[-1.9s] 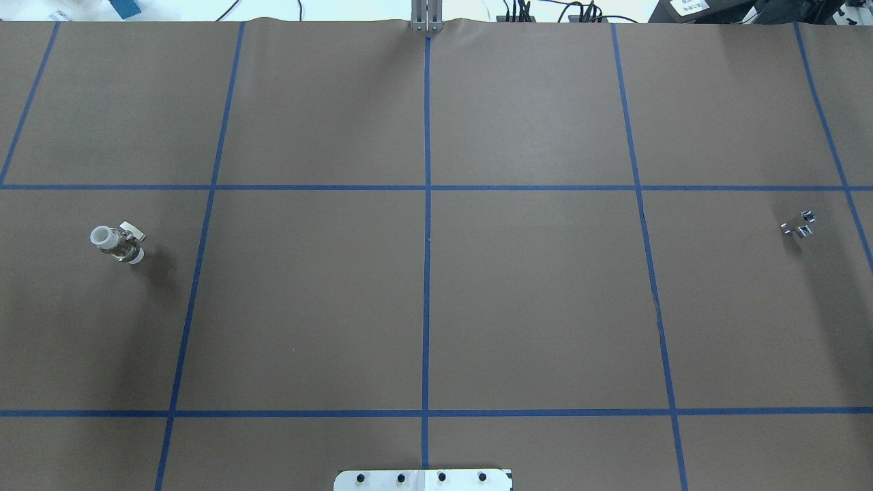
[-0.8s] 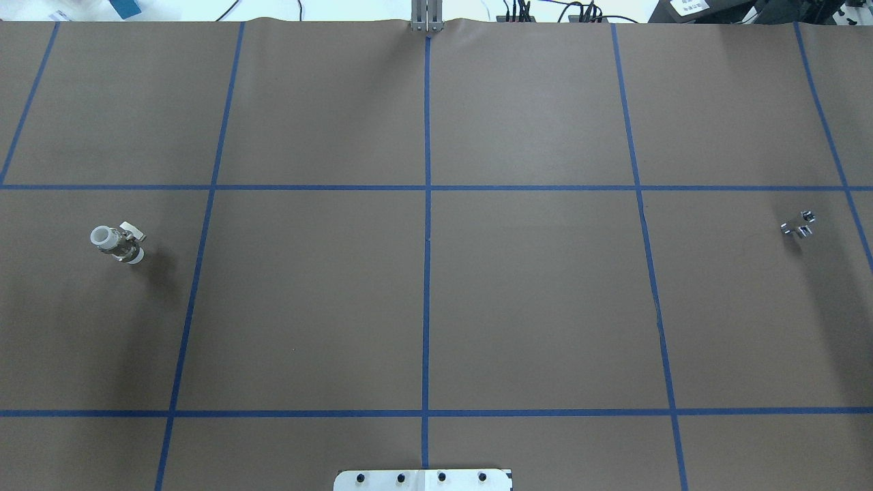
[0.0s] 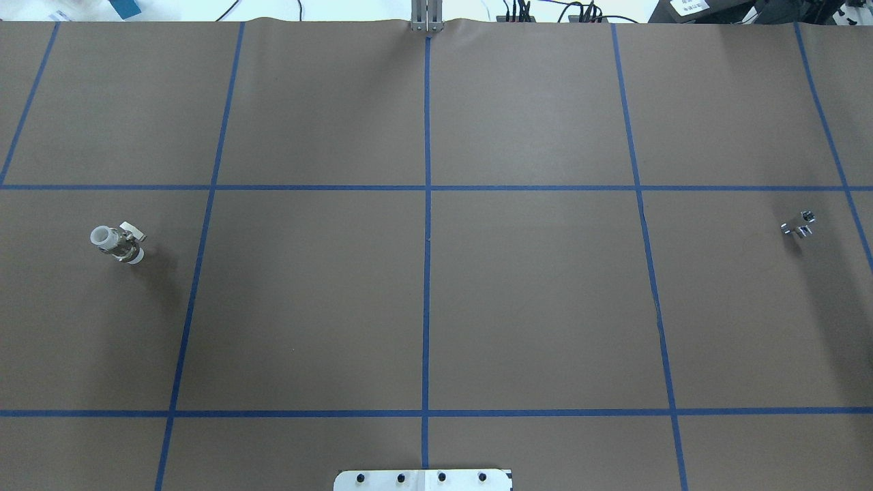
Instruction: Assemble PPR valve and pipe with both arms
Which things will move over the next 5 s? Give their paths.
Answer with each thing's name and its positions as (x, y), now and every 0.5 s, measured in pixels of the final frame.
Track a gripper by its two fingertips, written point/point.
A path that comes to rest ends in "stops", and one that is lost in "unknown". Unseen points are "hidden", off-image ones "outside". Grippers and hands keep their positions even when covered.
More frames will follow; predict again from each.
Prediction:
robot's left gripper: outside outside/(49, 177) (62, 213)/(115, 219) (74, 225)/(127, 230) (76, 232)/(129, 237) (80, 236)/(133, 243) (84, 237)/(135, 245) (86, 238)/(133, 245) (89, 240)/(131, 246) (93, 242)/(129, 247) (96, 243)/(127, 247)

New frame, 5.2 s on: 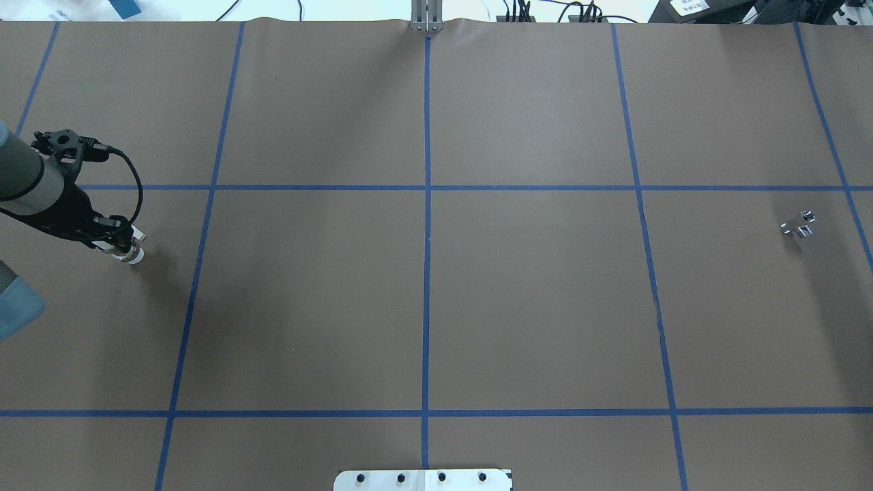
white PPR valve: (119, 244) (119, 244) (124, 241) (167, 220) (210, 198) (291, 186) (394, 180) (424, 199) (428, 204) (430, 208) (432, 211)
robot's left gripper: (97, 243)/(127, 247) (97, 243)/(128, 247) (101, 244)/(126, 247) (113, 246)/(138, 248) (174, 203)/(203, 204) (307, 183)/(337, 183) (396, 180)/(422, 178) (408, 197)/(432, 196) (411, 203)/(435, 202) (412, 206)/(436, 206) (414, 210)/(438, 209)

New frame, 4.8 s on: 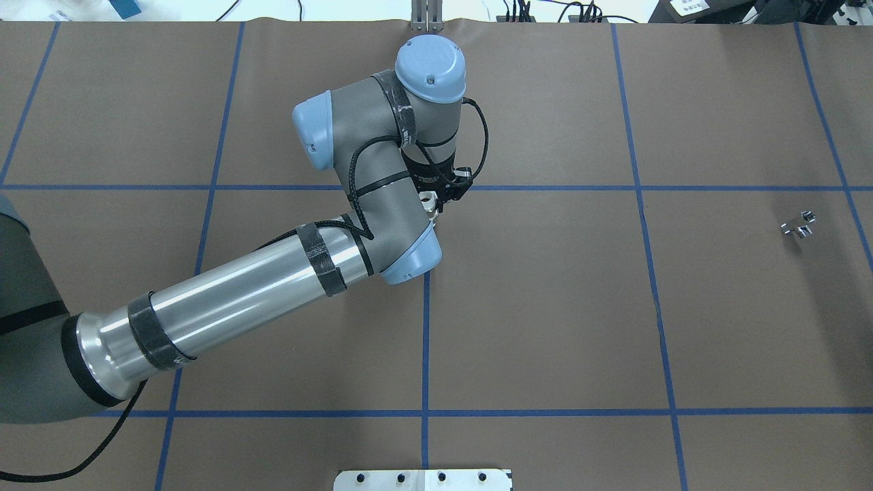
robot's left gripper: (413, 209)/(437, 209) (415, 209)/(441, 208) (405, 204)/(455, 202) (384, 170)/(439, 168) (271, 164)/(330, 167) (241, 168)/(301, 172) (224, 174)/(283, 179) (200, 177)/(258, 185) stops
robot's right gripper: outside outside outside outside outside (829, 183)/outside (801, 209)/(843, 197) (788, 219)/(830, 205) (782, 224)/(823, 210) (779, 227)/(818, 214) (782, 231)/(817, 219)

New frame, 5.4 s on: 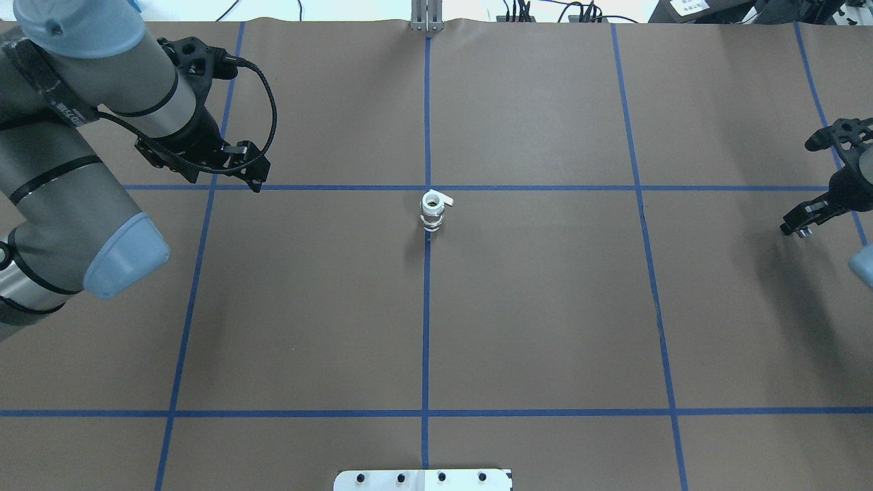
chrome pipe fitting: (799, 225) (799, 225) (799, 225) (799, 225) (799, 225) (799, 225) (802, 189) (784, 142) (706, 112) (569, 120) hidden
robot's left gripper: (199, 177)/(257, 186) (198, 178)/(256, 186) (198, 178)/(256, 187) (199, 178)/(257, 187) (200, 179)/(258, 188) (200, 180)/(258, 189) (198, 178)/(256, 187) (174, 160)/(232, 173) (96, 134)/(151, 155) (79, 138)/(134, 159) (84, 139)/(137, 159)
robot's right gripper: (784, 231)/(813, 221) (782, 231)/(808, 222) (780, 230)/(803, 222) (780, 230)/(802, 222) (782, 229)/(803, 221) (786, 228)/(799, 223) (799, 207)/(813, 204) (776, 139)/(791, 137) (667, 111)/(684, 113) (527, 135)/(545, 141) (435, 140)/(453, 146)

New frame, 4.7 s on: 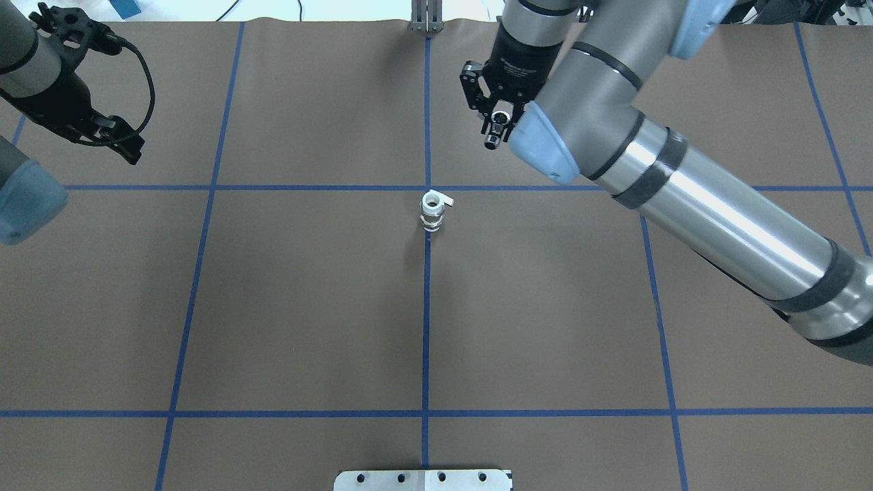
chrome pipe fitting: (498, 125) hidden hidden (431, 172) (432, 173) (432, 175) (431, 177) (429, 181) (430, 185) stops
robot's left gripper: (80, 138)/(134, 159) (86, 140)/(139, 160) (95, 147)/(146, 165) stops
robot's right gripper: (485, 132)/(504, 138) (423, 154)/(441, 159) (418, 179)/(435, 183) (425, 182)/(442, 186) (425, 182)/(443, 186) (424, 182)/(442, 186) (423, 183)/(440, 186) (420, 188)/(437, 192) stops

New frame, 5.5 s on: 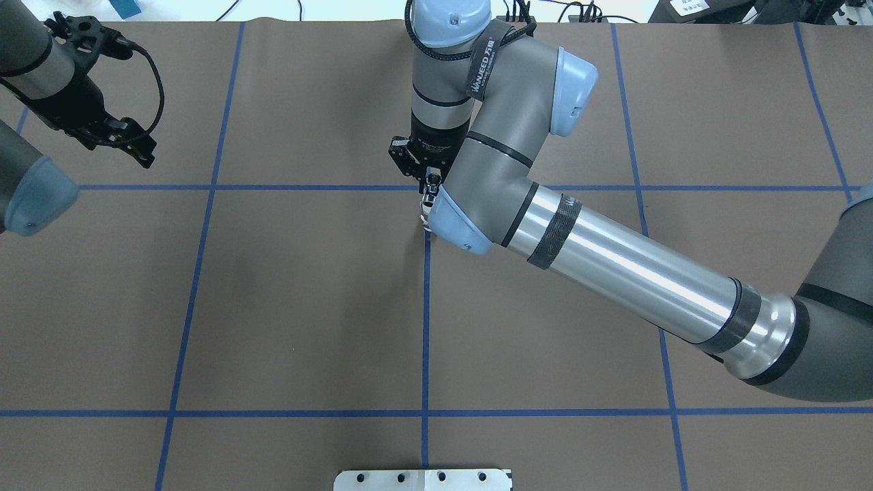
robot's left gripper: (97, 146)/(148, 163) (97, 146)/(149, 164) (97, 146)/(149, 164) (97, 147)/(148, 164) (97, 147)/(148, 164) (97, 147)/(148, 164) (97, 147)/(148, 164) (97, 146)/(149, 164) (91, 139)/(143, 156) (54, 112)/(109, 129) outside/(27, 127)
robot's right gripper: (424, 190)/(441, 194) (425, 192)/(442, 195) (423, 192)/(440, 195) (425, 194)/(442, 197) (425, 195)/(441, 199) (423, 195)/(440, 198) (423, 194)/(440, 198) (408, 187)/(457, 198) (415, 165)/(469, 177) (535, 140)/(597, 144) (750, 118)/(814, 109)

